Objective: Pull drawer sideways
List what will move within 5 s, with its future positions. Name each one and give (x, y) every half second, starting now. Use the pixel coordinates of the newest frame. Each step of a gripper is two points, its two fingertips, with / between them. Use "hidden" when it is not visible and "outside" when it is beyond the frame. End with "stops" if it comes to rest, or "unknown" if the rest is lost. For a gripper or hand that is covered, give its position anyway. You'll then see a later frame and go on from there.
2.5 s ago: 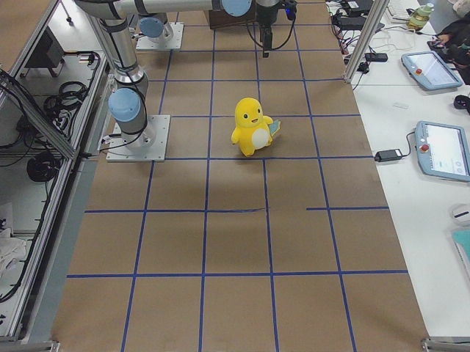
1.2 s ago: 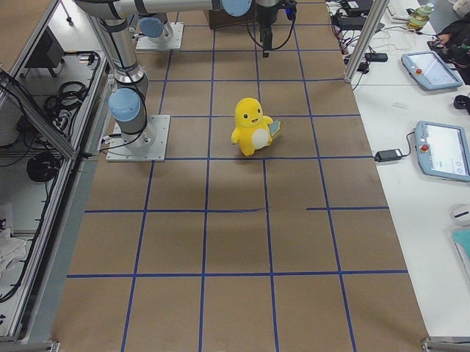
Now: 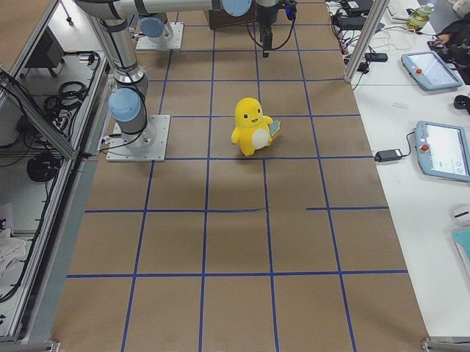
robot's left gripper: outside outside outside outside outside/(251, 6) outside/(250, 10) outside/(251, 9) outside/(249, 11) outside/(247, 8) outside/(246, 7) outside/(244, 7)

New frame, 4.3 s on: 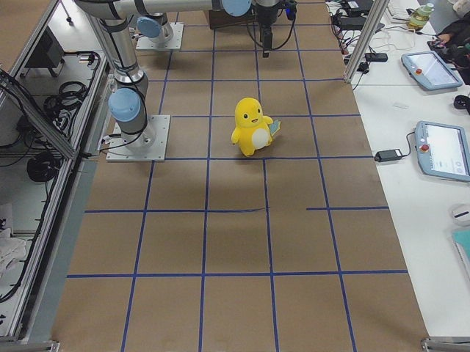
robot's left gripper: outside/(246, 8) outside/(245, 7) outside/(243, 6) outside/(242, 5) outside/(242, 5) outside/(241, 4) outside/(241, 3) stops

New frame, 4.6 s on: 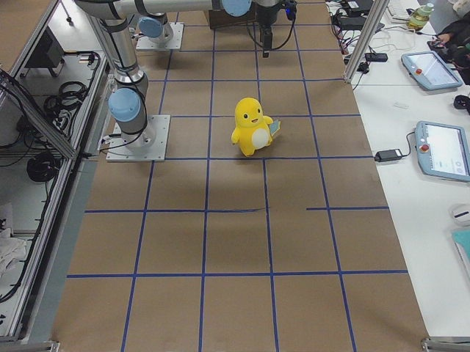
robot's left gripper: outside outside outside/(241, 0) outside/(242, 1) outside/(242, 3) (242, 2)/(242, 5) (242, 0)/(243, 3) (242, 2)/(243, 5) (242, 3)/(243, 6) (243, 4)/(244, 7) (244, 6)/(245, 9)

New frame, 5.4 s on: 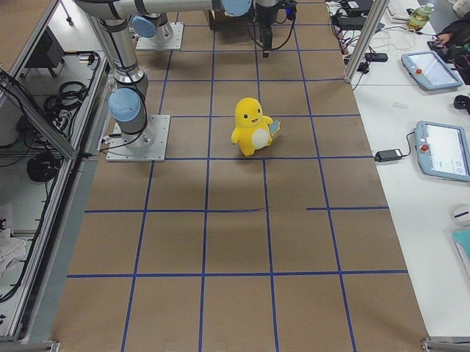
robot's left gripper: (245, 8)/(246, 11) (246, 10)/(247, 13) (247, 12)/(248, 15) (247, 12)/(248, 16) (248, 2)/(252, 18) outside/(256, 13) outside/(260, 5) outside outside outside outside

